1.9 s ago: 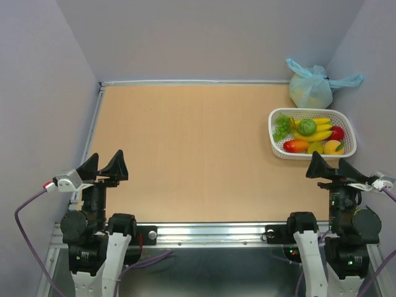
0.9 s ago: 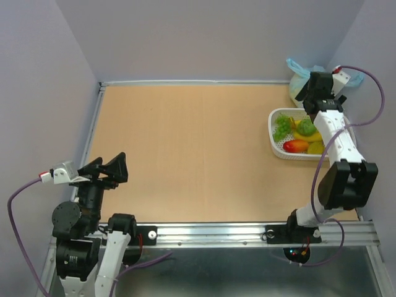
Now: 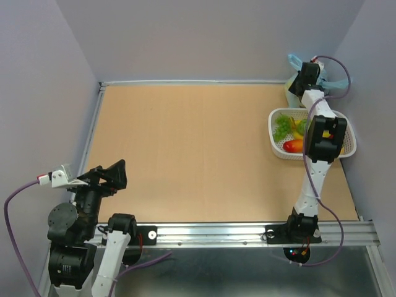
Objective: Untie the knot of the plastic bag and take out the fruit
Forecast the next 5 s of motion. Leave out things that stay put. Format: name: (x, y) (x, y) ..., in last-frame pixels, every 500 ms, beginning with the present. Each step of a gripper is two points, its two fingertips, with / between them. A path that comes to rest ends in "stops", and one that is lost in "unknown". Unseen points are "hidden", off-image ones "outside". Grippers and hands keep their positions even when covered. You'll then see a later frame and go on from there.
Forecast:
light blue plastic bag: (308, 86) (207, 108) (188, 173) (184, 186) (186, 185) (191, 175) (193, 169) (195, 165) (196, 154) stops
yellow pear: hidden hidden hidden hidden hidden hidden hidden hidden (190, 168) (182, 173) (182, 173)
green apple: hidden hidden hidden hidden hidden hidden hidden hidden (211, 158) (202, 166) (202, 166)
robot's left gripper: (101, 164)/(123, 158) (104, 165)/(124, 158) (119, 167)/(137, 160) (146, 171)/(161, 165) (150, 173)/(164, 168) (160, 166)/(175, 163) (171, 161)/(187, 161) (180, 161)/(180, 161) (149, 149)/(149, 149) (161, 136)/(161, 136) (161, 135)/(161, 135)
robot's right gripper: (293, 89)/(293, 89) (207, 106)/(207, 106) (207, 168)/(218, 161) (200, 166)/(211, 152) (194, 172)/(195, 171) (199, 154)/(199, 154) (201, 149)/(201, 149) (204, 147)/(204, 147) (240, 138)/(240, 138) (205, 143)/(217, 132) (198, 155)/(207, 146)

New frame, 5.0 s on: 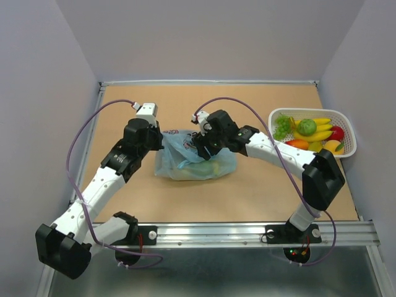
light blue plastic bag: (195, 156) (192, 154) (192, 142) (194, 154) (194, 154) (194, 152) (193, 128) (194, 136) (192, 138) (194, 142) (197, 146)
yellow pear: (182, 173) (177, 169) (171, 156) (169, 163) hidden hidden (184, 153) (183, 152) (183, 152) hidden hidden
green apple: (202, 166) (199, 164) (197, 152) (197, 160) (197, 162) (196, 160) (207, 141) hidden hidden hidden hidden
robot's left gripper: (161, 135)/(161, 135) (149, 134)/(149, 134) (147, 121)/(147, 120) (161, 126)/(179, 123) (166, 160)/(181, 154) (173, 150)/(173, 150) (146, 100)/(146, 100) (158, 116)/(158, 116) (161, 120)/(161, 120) (162, 128)/(162, 128) (156, 136)/(172, 137)
robot's right gripper: (199, 155)/(207, 146) (220, 144)/(220, 144) (235, 128)/(235, 128) (233, 142)/(233, 142) (231, 142)/(231, 142) (232, 140)/(232, 140) (242, 105)/(242, 105) (217, 109)/(232, 102) (181, 137)/(191, 126) (181, 146)/(185, 141) (190, 172)/(190, 172)

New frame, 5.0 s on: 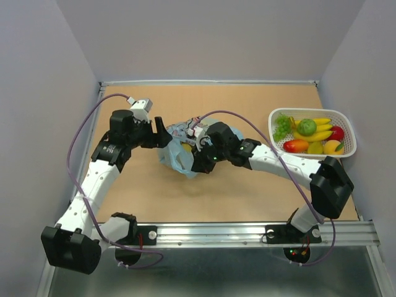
light blue plastic bag: (197, 146) (197, 144) (198, 144) (199, 148) (195, 150) (189, 152) (191, 154) (189, 154) (191, 157) (188, 155) (187, 156)
robot's left gripper: (156, 136)/(172, 137) (175, 117)/(191, 132) (174, 119)/(190, 133) (180, 138)/(180, 138) (169, 143)/(169, 143) (163, 133)/(163, 133) (162, 137)/(162, 137) (157, 139)/(157, 139) (160, 135)/(160, 135) (151, 139)/(168, 140) (149, 146)/(168, 143)
robot's right gripper: (190, 172)/(190, 172) (194, 162)/(194, 162) (196, 161)/(196, 161) (204, 169)/(204, 169) (207, 179)/(207, 179) (196, 156)/(206, 149) (188, 170)/(197, 164) (200, 182)/(209, 175) (184, 149)/(196, 132) (193, 144)/(193, 144) (186, 130)/(186, 130)

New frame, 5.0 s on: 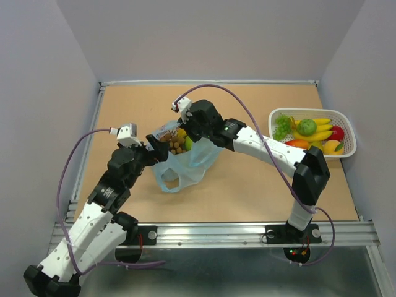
light blue plastic bag: (187, 156) (191, 155) (192, 155) (191, 157) (193, 158) (192, 158) (186, 155) (185, 150) (192, 153) (195, 152) (196, 155)
brown longan bunch: (173, 142) (176, 145) (178, 147) (178, 148) (178, 148) (177, 148) (180, 146) (184, 143) (201, 122) (274, 86) (287, 122)
robot's left gripper: (149, 146)/(168, 143) (164, 150)/(164, 150) (170, 149)/(170, 149) (170, 152)/(170, 152) (169, 155)/(169, 155) (168, 159)/(168, 159) (155, 145)/(155, 145) (160, 135)/(160, 135) (169, 145)/(169, 145) (168, 145)/(168, 145) (170, 151)/(170, 151)
robot's right gripper: (186, 130)/(186, 130) (195, 123)/(195, 123) (189, 130)/(201, 118) (182, 161)/(192, 152) (171, 149)/(185, 143) (173, 151)/(174, 151) (181, 149)/(183, 147) (194, 162)/(196, 159) (189, 109)/(193, 106) (275, 83)/(280, 84) (295, 112)/(314, 121)

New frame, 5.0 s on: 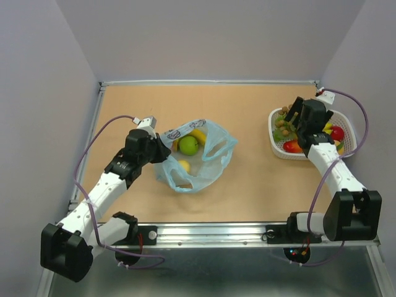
light blue plastic bag: (196, 155) (196, 157) (192, 163) (193, 163) (192, 163) (192, 161) (194, 160) (195, 161) (195, 161) (196, 161) (190, 163)
yellow pear: (183, 166) (183, 168) (183, 169) (186, 167) (191, 159) (210, 141) (295, 128) (320, 132) (319, 136) stops
robot's left gripper: (170, 151)/(170, 151) (172, 155)/(172, 155) (171, 161)/(171, 161) (169, 164)/(169, 164) (168, 165)/(168, 165) (168, 156)/(168, 156) (167, 156)/(167, 156) (168, 158)/(168, 158) (168, 158)/(168, 158) (169, 160)/(169, 160) (170, 156)/(170, 156)
robot's right gripper: (294, 112)/(314, 121) (217, 119)/(235, 109) (178, 167)/(192, 155) (175, 175)/(188, 164) (180, 174)/(191, 164) (198, 149)/(212, 138) (298, 110)/(316, 118) (321, 125)/(335, 138) (310, 114)/(327, 128) (201, 141)/(219, 136) (180, 161)/(196, 152)

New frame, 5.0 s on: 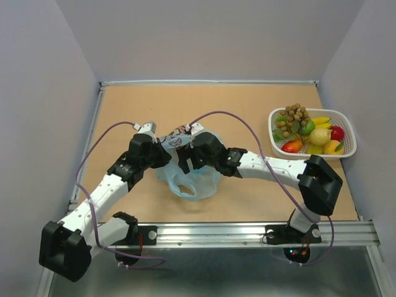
light blue plastic bag: (190, 163) (197, 153) (195, 155) (197, 156) (198, 154) (197, 153) (194, 152) (194, 150) (194, 152) stops
green apple: hidden (192, 145) (191, 145) hidden hidden hidden (191, 145) (240, 121) (278, 129) (284, 139) (284, 142)
robot's left gripper: (170, 156)/(170, 156) (172, 155)/(172, 155) (173, 156)/(173, 156) (175, 156)/(175, 156) (177, 156)/(177, 156) (177, 156)/(177, 156) (173, 151)/(173, 151) (165, 145)/(165, 145) (161, 148)/(161, 148) (166, 149)/(166, 149) (170, 152)/(170, 152)
robot's right gripper: (179, 163)/(195, 153) (223, 129)/(242, 126) (192, 149)/(207, 136) (184, 156)/(201, 147) (186, 148)/(202, 140) (184, 148)/(196, 140) (186, 153)/(197, 141) (233, 126)/(249, 121) (287, 121)/(303, 128) (280, 138)/(297, 146) (274, 126)/(293, 132)

